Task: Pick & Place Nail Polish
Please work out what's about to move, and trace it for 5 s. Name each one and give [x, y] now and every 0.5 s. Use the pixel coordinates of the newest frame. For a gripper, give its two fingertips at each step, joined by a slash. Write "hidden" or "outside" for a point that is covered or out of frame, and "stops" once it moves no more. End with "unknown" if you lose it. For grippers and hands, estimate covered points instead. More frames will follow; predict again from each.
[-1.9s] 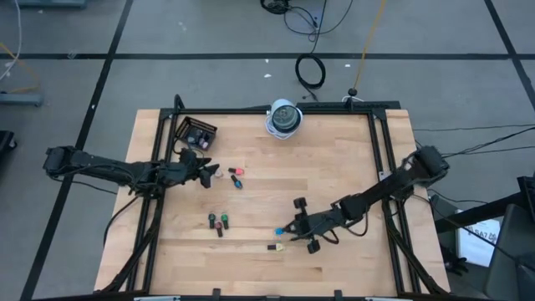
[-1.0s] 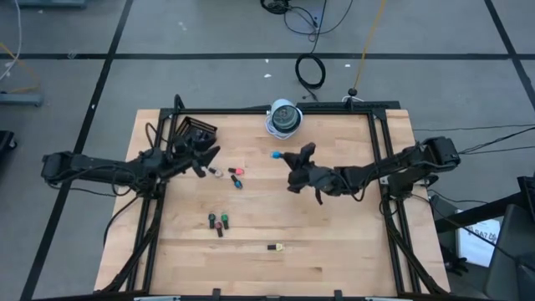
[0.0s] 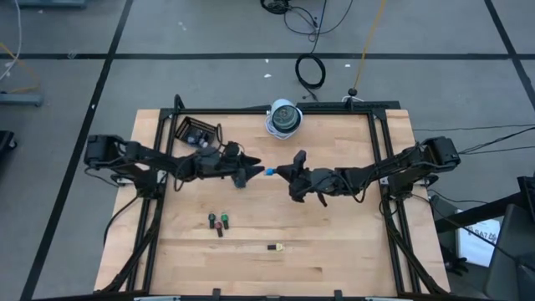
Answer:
light blue nail polish bottle: [273, 171] [273, 189] [279, 210] [306, 240] [287, 208] [273, 181] [273, 177] [273, 176] [273, 175] stops
robot's left gripper: [263, 161]/[266, 168] [267, 165]/[270, 174] [267, 164]/[270, 174] [267, 165]/[270, 175] [267, 166]/[270, 174] [267, 165]/[270, 173] [267, 166]/[270, 174] [267, 168]/[270, 177] [270, 172]/[273, 181] [270, 170]/[274, 179] [270, 167]/[275, 176]
robot's right gripper: [277, 170]/[277, 168] [279, 178]/[278, 176] [277, 210]/[276, 207] [311, 240]/[308, 238] [284, 213]/[282, 210] [277, 178]/[277, 176] [277, 176]/[277, 173] stops

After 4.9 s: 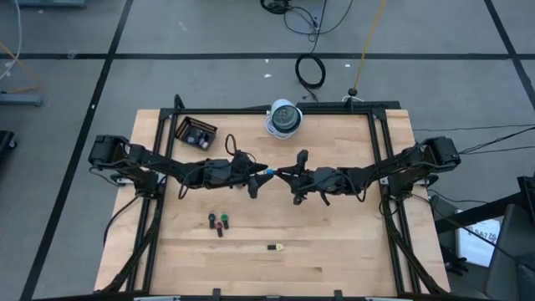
light blue nail polish bottle: [272, 172] [272, 172] [272, 172] [271, 171] [263, 166] [230, 149] [206, 136] hidden hidden hidden hidden
robot's left gripper: [270, 167]/[274, 175] [273, 166]/[278, 174] [275, 169]/[278, 177] [276, 172]/[277, 174] [272, 167]/[273, 169] [228, 145]/[230, 146] [210, 131]/[212, 131] [197, 128]/[200, 128] [193, 130]/[203, 131] [198, 130]/[212, 133] [232, 131]/[242, 139]
robot's right gripper: [277, 172]/[277, 170] [278, 173]/[278, 170] [278, 173]/[278, 170] [278, 173]/[278, 170] [278, 178]/[279, 168] [283, 177]/[285, 165] [283, 174]/[285, 162] [283, 173]/[285, 162] [283, 173]/[285, 162] [282, 183]/[283, 172] [292, 236]/[289, 225]

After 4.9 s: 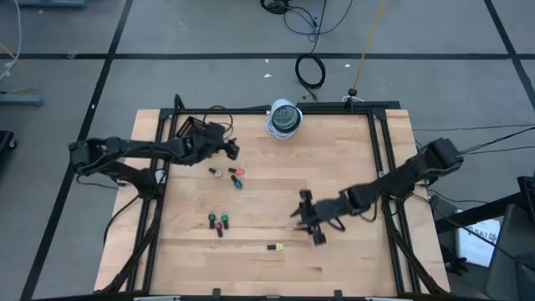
pale yellow nail polish bottle: [275, 247] [275, 247] [275, 247] [275, 246] [278, 232] [280, 206] [277, 178] [271, 194] [283, 222] [298, 249] [269, 192]
robot's left gripper: [225, 131]/[237, 138] [247, 142]/[255, 155] [251, 169]/[255, 185] [247, 182]/[250, 199] [248, 184]/[251, 201] [248, 182]/[252, 199] [247, 161]/[254, 175] [240, 130]/[251, 142] [242, 128]/[252, 140] [242, 135]/[250, 147] [245, 146]/[253, 156]
robot's right gripper: [292, 228]/[290, 217] [287, 233]/[285, 222] [278, 257]/[276, 242] [279, 250]/[278, 239] [281, 248]/[280, 242] [280, 207]/[280, 202] [279, 172]/[280, 167] [269, 201]/[266, 195] [287, 224]/[280, 221] [301, 253]/[294, 250] [270, 196]/[269, 191]

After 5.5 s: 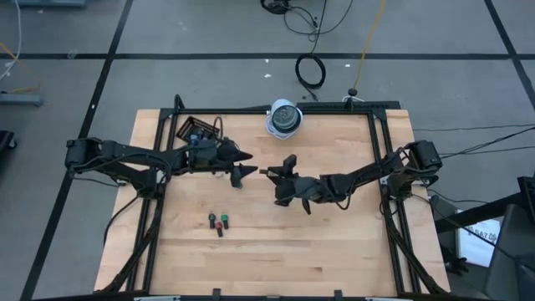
pale yellow nail polish bottle: [267, 172] [266, 172] [266, 172] [266, 171] [247, 158] hidden hidden hidden hidden hidden hidden
robot's left gripper: [254, 156]/[258, 167] [266, 165]/[267, 176] [278, 167]/[280, 178] [278, 168]/[279, 171] [259, 149]/[260, 151] [223, 136]/[225, 137] [211, 134]/[214, 134] [195, 132]/[197, 132] [194, 130]/[198, 131] [193, 130]/[198, 131] [189, 131]/[202, 132]
robot's right gripper: [268, 174]/[268, 169] [266, 173]/[267, 168] [266, 173]/[267, 167] [267, 172]/[268, 167] [271, 176]/[273, 166] [280, 197]/[278, 185] [303, 177]/[303, 166] stops

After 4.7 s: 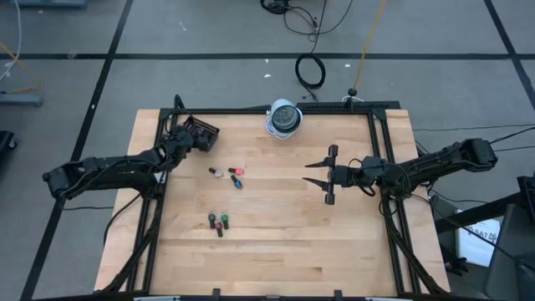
robot's right gripper: [303, 177]/[304, 166] [303, 177]/[304, 166] [269, 186]/[270, 176] [241, 190]/[242, 182] [239, 186]/[241, 178] [238, 182]/[240, 174] [237, 185]/[240, 175] [237, 188]/[239, 180] [242, 188]/[243, 180] [247, 189]/[248, 181] [249, 188]/[249, 183]

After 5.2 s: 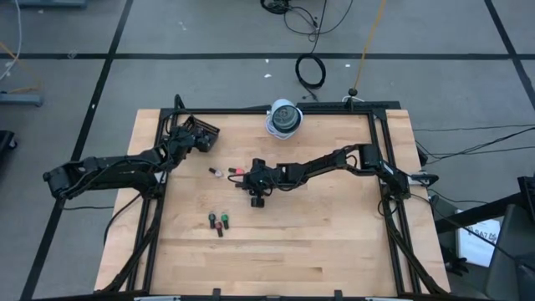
dark teal nail polish bottle: [242, 186] [250, 185] [255, 175] [270, 180] [290, 176] [290, 173] [289, 172] [289, 174] [287, 178] stops
robot's left gripper: [188, 132]/[201, 133] [197, 135]/[210, 137] [223, 144]/[230, 152] [224, 142]/[231, 151] [228, 145]/[233, 154] [234, 155]/[237, 171] [263, 159]/[266, 176] [281, 166]/[281, 185] [291, 170]/[291, 190] [294, 172]/[294, 191] [294, 175]/[294, 187]
robot's right gripper: [249, 188]/[249, 183] [253, 186]/[252, 181] [257, 175]/[257, 171] [266, 184]/[265, 178] [292, 179]/[289, 173] [290, 175]/[288, 169] [289, 174]/[288, 168] [288, 177]/[287, 171] [287, 181]/[286, 174] stops

